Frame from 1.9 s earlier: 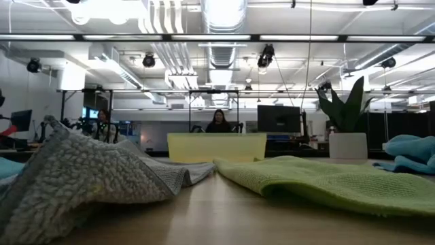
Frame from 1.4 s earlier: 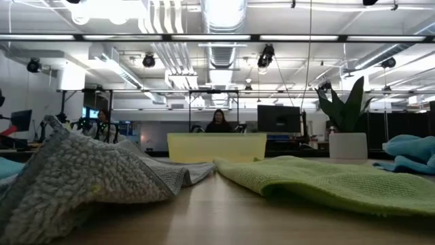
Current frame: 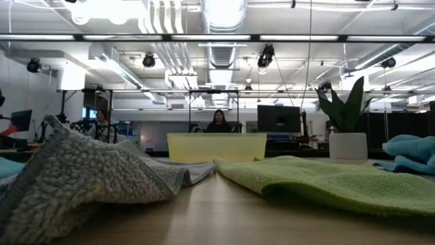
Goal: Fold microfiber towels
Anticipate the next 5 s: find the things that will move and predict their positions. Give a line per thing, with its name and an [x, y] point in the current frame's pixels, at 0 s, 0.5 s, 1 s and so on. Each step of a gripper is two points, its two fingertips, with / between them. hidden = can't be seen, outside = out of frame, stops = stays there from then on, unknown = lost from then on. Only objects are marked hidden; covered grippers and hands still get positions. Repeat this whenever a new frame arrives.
robot's left gripper: outside outside outside outside [131, 31]/[132, 21] [115, 71]/[110, 58] [130, 108]/[112, 106] [119, 135]/[99, 132] [127, 146]/[110, 145] [141, 136]/[131, 135] [138, 87]/[137, 87]
robot's right gripper: outside outside outside outside outside [278, 9]/[279, 16] [287, 15]/[293, 23] outside/[293, 8] outside/[292, 6] [289, 4]/[292, 12] [301, 40]/[305, 46]

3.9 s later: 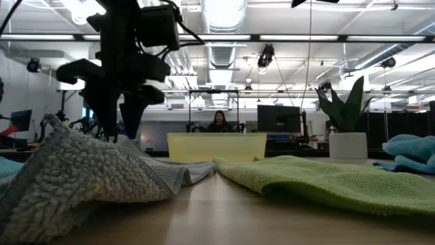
green microfiber towel: [333, 184] [333, 184] [333, 184] [333, 184] [333, 184] [333, 184] [342, 182] [377, 172] [372, 166] stops
crumpled blue microfiber towel: [412, 154] [412, 154] [412, 154] [412, 154] [412, 154] [412, 154] [415, 153] [430, 145] hidden hidden hidden
robot's left gripper: [129, 140]/[112, 138] [136, 144]/[124, 143] [143, 91]/[143, 91] [126, 97]/[120, 93] [123, 52]/[121, 44] [116, 46]/[114, 38] [114, 49]/[112, 40] [116, 53]/[115, 44] [133, 49]/[132, 40] [116, 100]/[111, 95] [110, 129]/[100, 126]
robot's right gripper: outside/[292, 6] outside/[292, 6] [302, 40]/[305, 45] [270, 58]/[273, 64] [257, 119]/[258, 119] [263, 158]/[263, 158] [302, 179]/[302, 179] [394, 159]/[394, 159] [413, 113]/[413, 113] [278, 29]/[278, 29] [267, 15]/[267, 15]

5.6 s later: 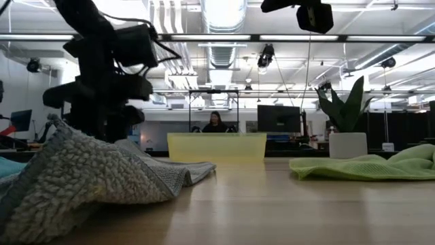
gray microfiber towel: [95, 177] [105, 166] [136, 120] [147, 79] [151, 49] [114, 20] [121, 12] [108, 7] [95, 6] [99, 9] [103, 12]
robot's left gripper: [118, 158]/[101, 158] [138, 130]/[138, 130] [155, 43]/[155, 43] outside outside outside outside outside outside outside outside
robot's right gripper: [263, 11]/[263, 11] [264, 6]/[264, 6] [243, 14]/[245, 21] outside/[213, 11] outside outside outside outside outside outside/[180, 1] outside

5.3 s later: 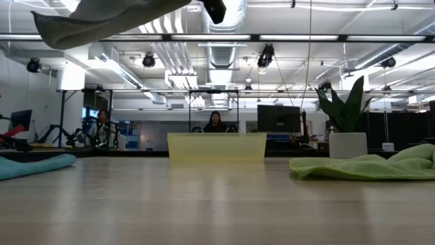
gray microfiber towel: [105, 14] [113, 14] [123, 16] [136, 17] [129, 14] [138, 21] [139, 28] [150, 37] [140, 37] [142, 40] [142, 41]

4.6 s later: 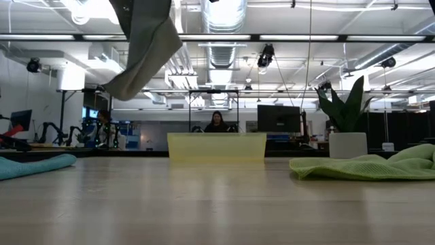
gray microfiber towel: [143, 41] [142, 41] [133, 46] [141, 51] [155, 55] [183, 45] [190, 41] [190, 39] [194, 42] [186, 71] [167, 84]
robot's left gripper: outside outside outside outside [118, 7]/[118, 7] [115, 16]/[115, 16] [114, 22]/[114, 22] [116, 25]/[116, 25] [120, 27]/[120, 27] [114, 30]/[114, 30] [108, 20]/[108, 20]
robot's right gripper: outside outside outside outside outside outside outside outside outside outside [229, 13]/[229, 13]

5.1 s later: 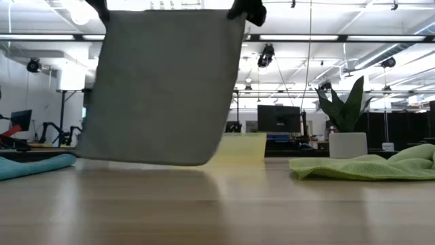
gray microfiber towel: [164, 87] [184, 84] [180, 93] [170, 76] [171, 92] [172, 107] [173, 122] [172, 129] [171, 136] [170, 140] [173, 136]
robot's left gripper: [108, 22]/[108, 22] [113, 33]/[113, 33] [76, 54]/[76, 54] outside outside outside [78, 40]/[78, 40] [80, 106]/[80, 106] [95, 114]/[95, 114] [102, 105]/[102, 105] [105, 98]/[105, 98]
robot's right gripper: [230, 21]/[230, 21] [236, 24]/[236, 24] [253, 22]/[253, 22] outside outside outside [256, 35]/[256, 35] [250, 101]/[250, 101] [244, 105]/[244, 105] [241, 99]/[241, 99] [247, 96]/[247, 96]

